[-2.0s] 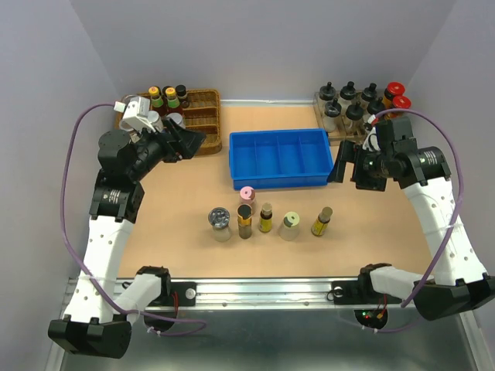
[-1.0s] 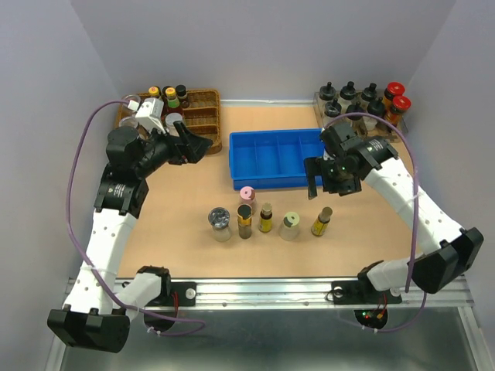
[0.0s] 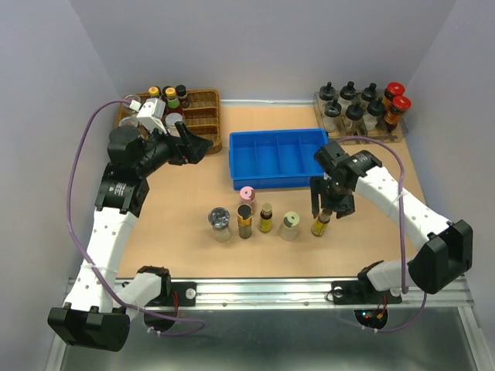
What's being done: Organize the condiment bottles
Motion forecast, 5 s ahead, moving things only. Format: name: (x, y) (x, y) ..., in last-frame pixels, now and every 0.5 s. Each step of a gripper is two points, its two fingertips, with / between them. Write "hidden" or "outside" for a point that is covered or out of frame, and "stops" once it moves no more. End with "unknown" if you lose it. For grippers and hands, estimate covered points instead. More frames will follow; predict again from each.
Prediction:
small yellow-label bottle: (322, 221) (320, 209) (312, 137) (323, 123) (316, 131) (316, 137) stops
robot's right gripper: (315, 217)/(336, 217) (321, 215)/(330, 216) (308, 131)/(317, 132) (322, 118)/(330, 120) (313, 131)/(322, 132) (314, 137)/(322, 138) (308, 135)/(326, 137) (308, 129)/(331, 133) (292, 182)/(316, 179) (281, 212)/(304, 205) (279, 218)/(300, 210)

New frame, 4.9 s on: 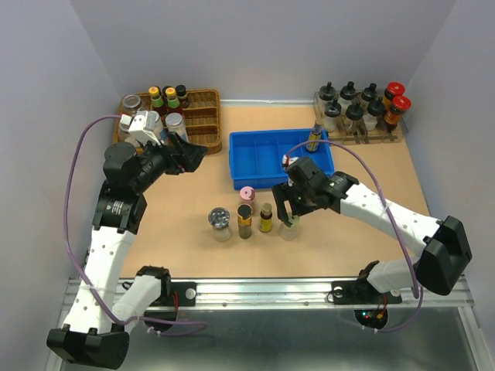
shaker with pale green cap: (290, 226) (290, 226) (285, 183) (293, 150) (289, 145) (288, 143) (288, 143) hidden (288, 143) stops
robot's right gripper: (278, 216)/(300, 209) (286, 222)/(298, 217) (282, 189)/(296, 185) (288, 146)/(302, 145) (285, 140)/(297, 140) (282, 139)/(295, 139) (282, 133)/(307, 132) (267, 173)/(292, 165) (258, 207)/(282, 196) (259, 209)/(279, 201) (262, 211)/(273, 207)

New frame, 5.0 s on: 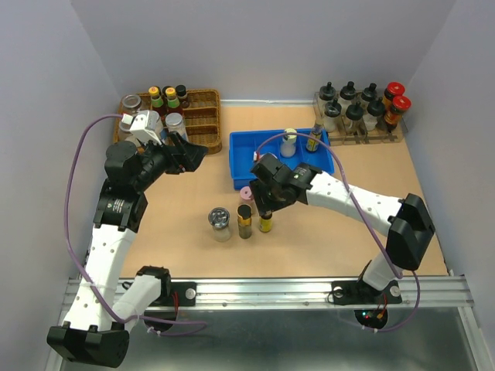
small yellow-label bottle: (266, 218) (275, 214) (324, 165) (330, 149) (321, 145) (318, 147) stops
robot's left gripper: (184, 147)/(206, 147) (184, 148)/(206, 148) (187, 149)/(208, 149) (186, 151)/(209, 151) (181, 170)/(205, 170) (184, 182)/(208, 182) (187, 197)/(211, 198) (186, 202)/(211, 203) (186, 198)/(210, 199) (189, 172)/(214, 173) (184, 184)/(209, 186)
robot's right gripper: (260, 211)/(275, 206) (270, 206)/(279, 204) (325, 147)/(335, 148) (330, 138)/(339, 140) (320, 132)/(329, 133) (317, 139)/(325, 140) (316, 142)/(324, 143) (310, 141)/(330, 143) (311, 130)/(337, 134) (316, 113)/(344, 116) (295, 133)/(320, 131)

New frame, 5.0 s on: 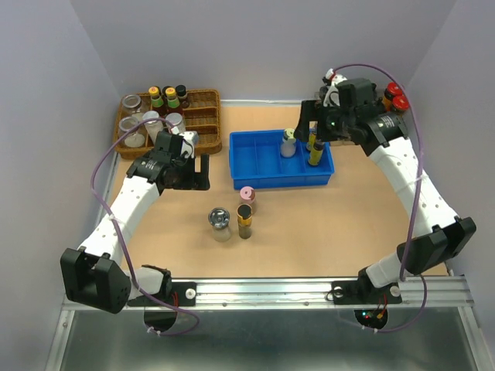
shaker with pink cap: (247, 200) (247, 200) (247, 200) (247, 200) (247, 200) (248, 189) (284, 159) (296, 148) (291, 157) stops
robot's left gripper: (184, 184)/(209, 186) (184, 170)/(210, 170) (180, 162)/(207, 161) (174, 162)/(201, 160) (174, 164)/(201, 162) (174, 164)/(201, 164) (179, 165)/(205, 165) (188, 167)/(214, 169) (199, 167)/(223, 171) (208, 167)/(232, 173) (209, 166)/(232, 173)
robot's right gripper: (293, 135)/(318, 132) (259, 166)/(284, 157) (240, 194)/(266, 186) (238, 205)/(262, 197) (243, 202)/(255, 198) (244, 194)/(257, 190) (276, 162)/(291, 160) (291, 150)/(305, 150) (286, 160)/(299, 159) (279, 160)/(303, 158) (271, 158)/(297, 154)

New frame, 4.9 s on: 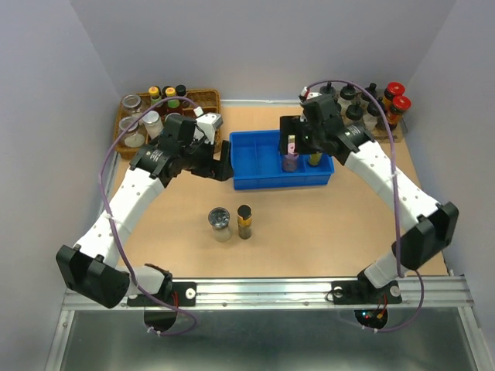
black-capped spice bottle with gold band: (244, 222) (244, 222) (244, 222) (245, 219) (260, 174) (271, 138) (274, 138) (269, 139) (266, 139) (263, 138) (262, 138)
robot's left gripper: (210, 167)/(233, 173) (199, 162)/(225, 165) (189, 161)/(217, 162) (189, 165)/(217, 166) (196, 171)/(222, 175) (203, 200)/(228, 205) (207, 204)/(232, 211) (210, 209)/(234, 217) (209, 212)/(233, 220) stops
robot's right gripper: (277, 150)/(303, 148) (237, 215)/(261, 200) (237, 226)/(260, 209) (240, 216)/(253, 206) (254, 192)/(265, 185) (267, 128)/(280, 125) (270, 130)/(282, 128) (264, 132)/(275, 130) (263, 131)/(274, 129) (256, 132)/(277, 128) (263, 122)/(289, 118)

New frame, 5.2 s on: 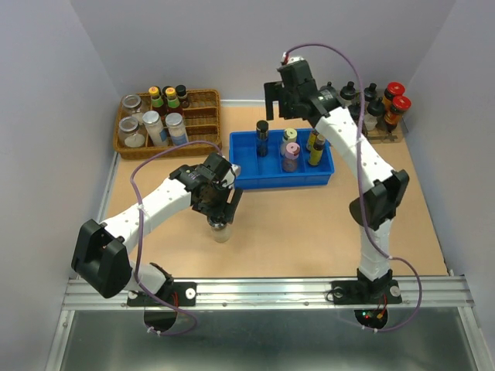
glass jar with shiny dark lid: (220, 224) (217, 225) (226, 184) (235, 152) (241, 150) stops
robot's left gripper: (211, 214)/(232, 222) (211, 215)/(229, 222) (219, 174)/(238, 180) (231, 140)/(249, 146) (235, 142)/(252, 147) (235, 139)/(252, 143) (230, 133)/(252, 138) (225, 120)/(248, 124) (194, 109)/(222, 113) (190, 135)/(216, 140) (194, 133)/(220, 140)
robot's right gripper: (271, 112)/(299, 109) (284, 117)/(313, 114) (302, 125)/(333, 124) (319, 133)/(352, 134) (324, 140)/(357, 141) (323, 144)/(355, 145) (322, 144)/(355, 145) (321, 145)/(353, 146) (319, 163)/(349, 165) (337, 184)/(364, 190) (345, 190)/(371, 198)

